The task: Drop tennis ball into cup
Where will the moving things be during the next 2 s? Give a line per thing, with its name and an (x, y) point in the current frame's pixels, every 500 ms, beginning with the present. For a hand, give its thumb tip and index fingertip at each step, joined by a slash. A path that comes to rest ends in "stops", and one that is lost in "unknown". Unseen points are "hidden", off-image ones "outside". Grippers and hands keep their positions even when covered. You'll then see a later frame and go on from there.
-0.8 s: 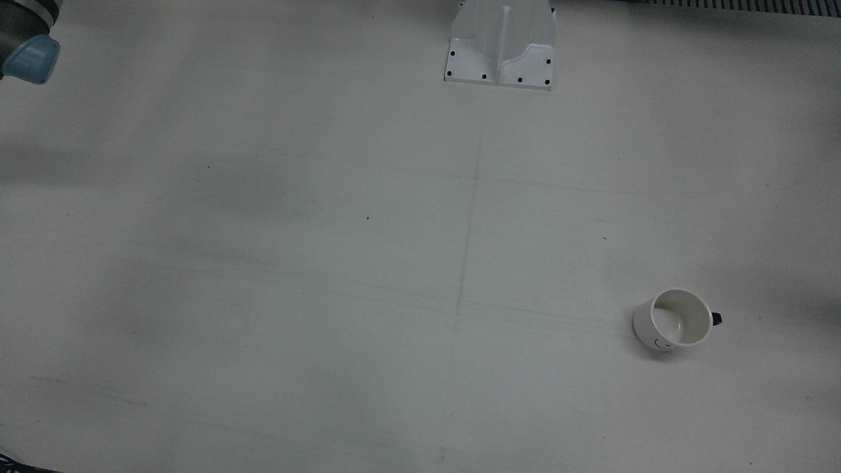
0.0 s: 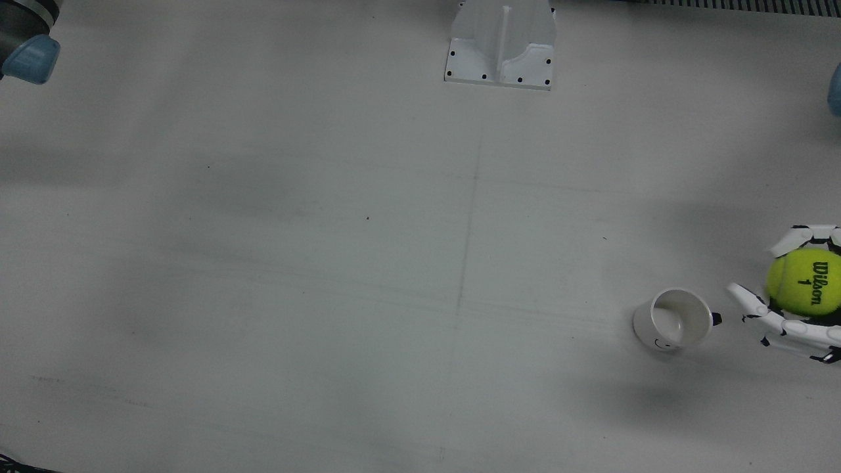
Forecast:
yellow tennis ball: (807, 282) (775, 278) (742, 273) (698, 305) (675, 322)
robot hand: (771, 252)/(770, 304) (743, 250)/(738, 294) (714, 247)/(707, 284) (710, 229)/(676, 305) (713, 227)/(675, 339)

